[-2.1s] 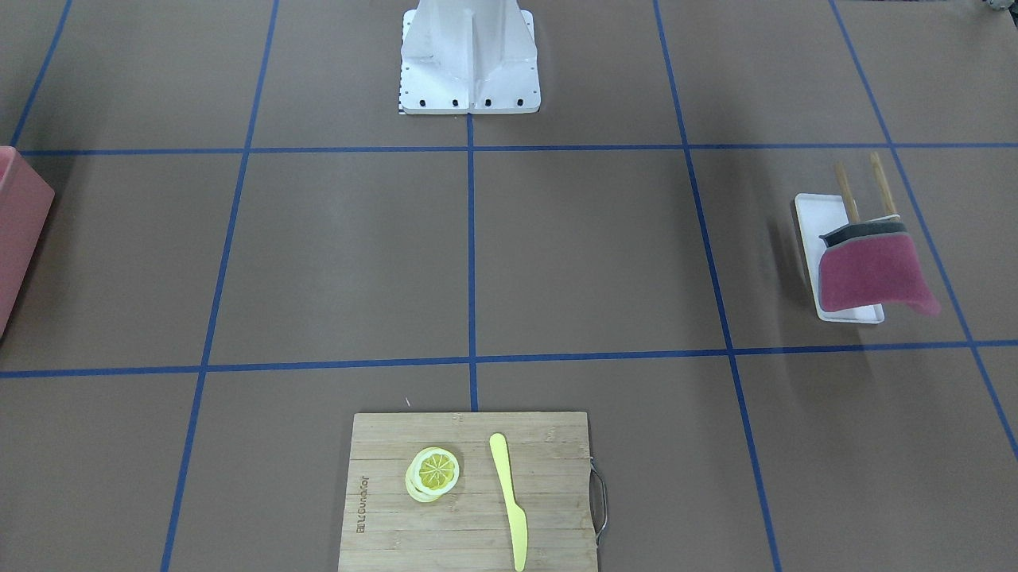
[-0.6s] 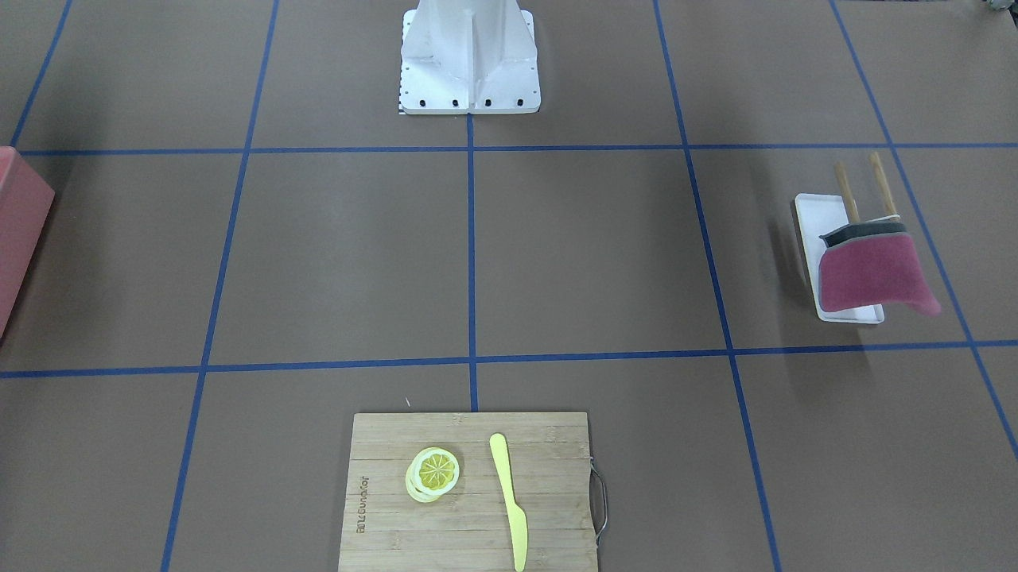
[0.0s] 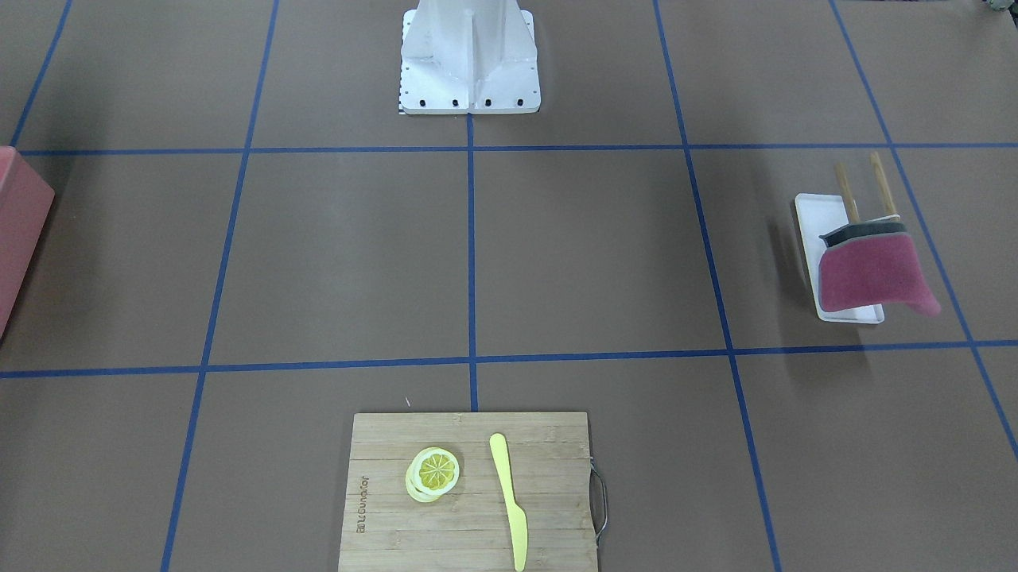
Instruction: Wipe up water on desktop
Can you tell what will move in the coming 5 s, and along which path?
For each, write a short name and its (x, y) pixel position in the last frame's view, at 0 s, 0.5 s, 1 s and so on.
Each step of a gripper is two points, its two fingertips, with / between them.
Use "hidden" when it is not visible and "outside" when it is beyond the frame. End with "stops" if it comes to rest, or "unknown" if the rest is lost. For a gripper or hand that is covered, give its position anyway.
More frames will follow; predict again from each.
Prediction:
pink cloth with grey edge: (875, 268) (875, 268) (875, 268) (873, 268) (871, 268) (873, 268) (886, 273) (912, 286) (826, 296) (735, 306) (647, 304)
robot's left gripper: outside outside (1004, 264)/(946, 256) (947, 270)/(897, 261) (915, 272)/(901, 270) (910, 270)/(908, 269) (940, 269)/(938, 268) (952, 271)/(951, 271) (911, 280)/(910, 280) (782, 294)/(781, 294) (632, 296)/(630, 296)
robot's right gripper: outside outside outside outside outside outside outside outside outside (103, 245)/(26, 269) (259, 257)/(186, 281)

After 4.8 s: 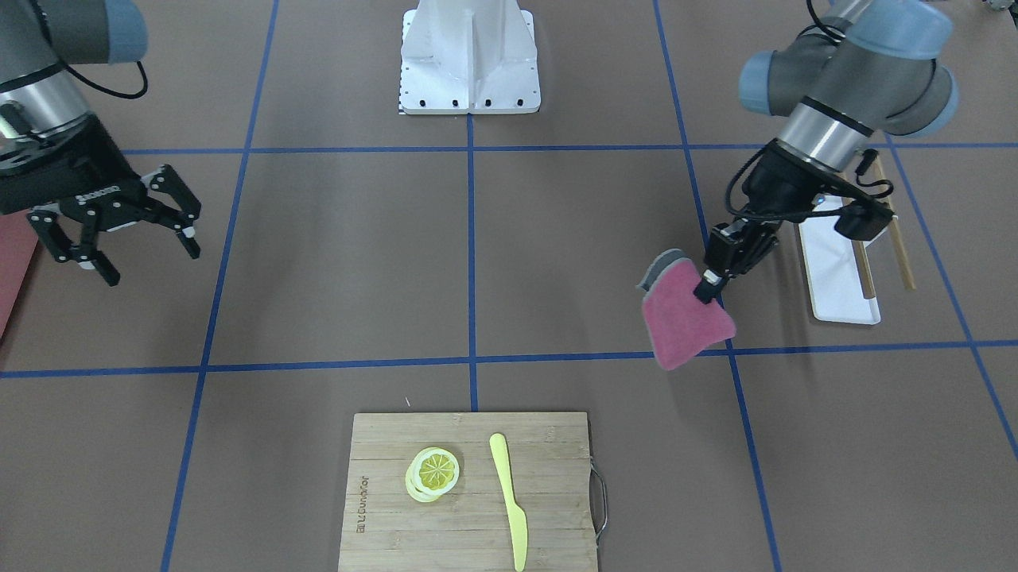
pink cloth with grey edge: (684, 311) (600, 295) (516, 279) (461, 263) (440, 247) (423, 237) (423, 246) (423, 254) (420, 264) (391, 277) (363, 290)
robot's left gripper: (701, 298)/(700, 298) (567, 284)/(565, 284) (513, 263)/(512, 263) (466, 236)/(464, 236) (434, 215)/(432, 215) (429, 210)/(428, 210) (430, 210)/(429, 210) (433, 211)/(431, 211) (475, 217)/(448, 212) (585, 255)/(528, 244) (778, 278)/(712, 265)
robot's right gripper: (193, 257)/(118, 282) (339, 239)/(272, 264) (395, 216)/(336, 238) (408, 224)/(358, 241) (421, 225)/(372, 242) (414, 234)/(383, 245) (401, 242)/(393, 244) (398, 243)/(396, 244) (394, 245)/(392, 246) (378, 250)/(376, 251) (340, 274)/(338, 275)

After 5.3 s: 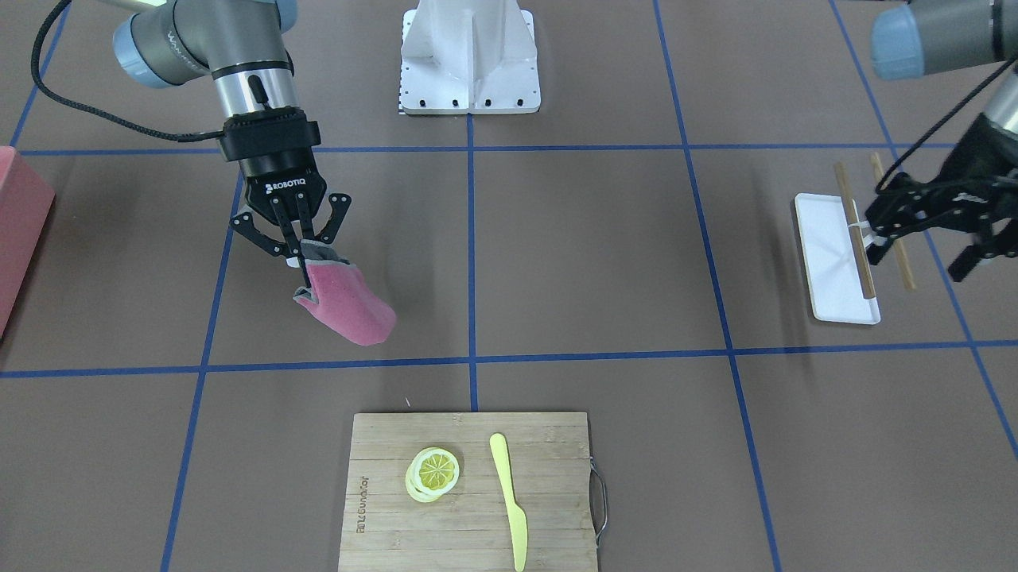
pink cloth with grey edge: (344, 299) (301, 296) (276, 283) (303, 278) (387, 284) (472, 290) (399, 263) (314, 233) (257, 216) (271, 223) (364, 235)
robot's left gripper: (949, 276)/(872, 260) outside outside outside outside outside stops
robot's right gripper: (316, 287)/(313, 287) (269, 287)/(266, 288) (219, 244)/(216, 244) (262, 232)/(260, 232) (395, 261)/(393, 261) (508, 265)/(506, 265) (420, 233)/(418, 233) (293, 191)/(291, 191) (196, 176)/(194, 176) (277, 204)/(276, 203) (410, 229)/(408, 229)

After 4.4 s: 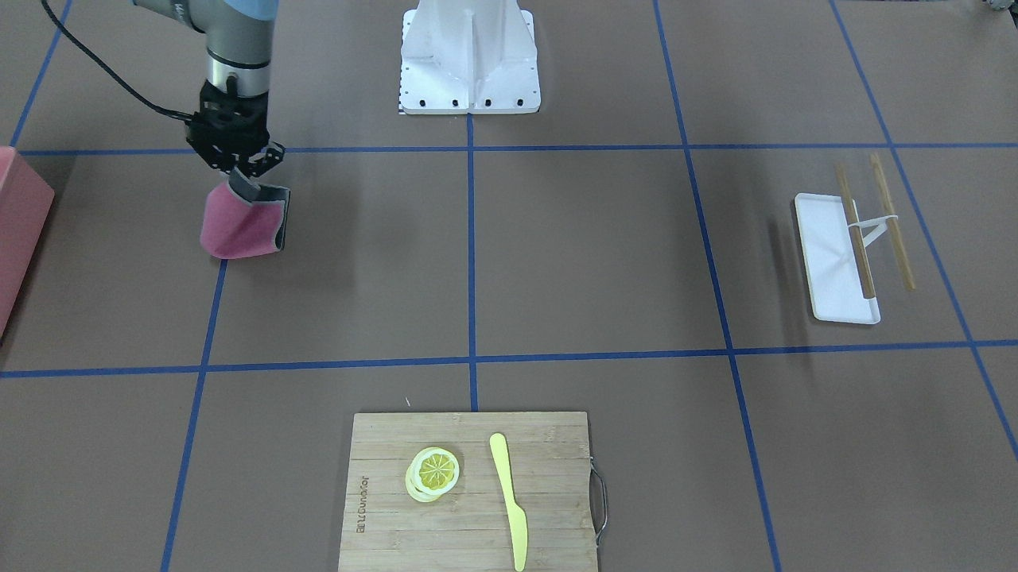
pink cloth with grey edge: (245, 219) (338, 232) (431, 244) (445, 242) (368, 222) (352, 218) (353, 219) (354, 219) (407, 230) (483, 246) (337, 230)
robot's right gripper: (236, 191)/(234, 191) (379, 226)/(378, 225) (473, 227)/(471, 226) (470, 222)/(468, 222) (352, 195)/(350, 194) (243, 156)/(241, 156) (240, 156)/(238, 155) (342, 185)/(340, 185) (439, 227)/(438, 226) (490, 216)/(489, 216) (371, 213)/(369, 213)

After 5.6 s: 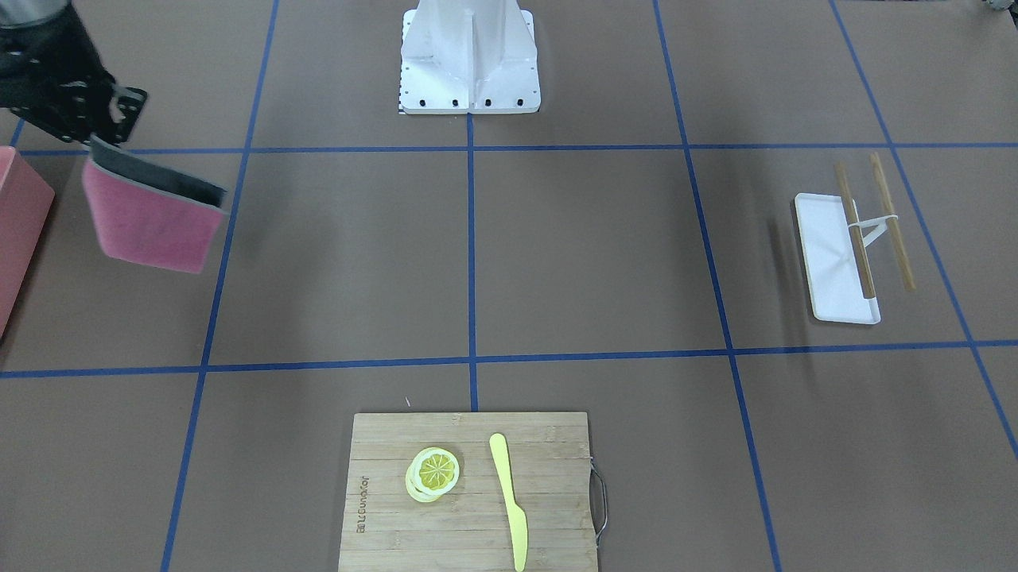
robot's right gripper: (118, 166)/(115, 166) outside outside outside outside outside outside outside outside outside outside

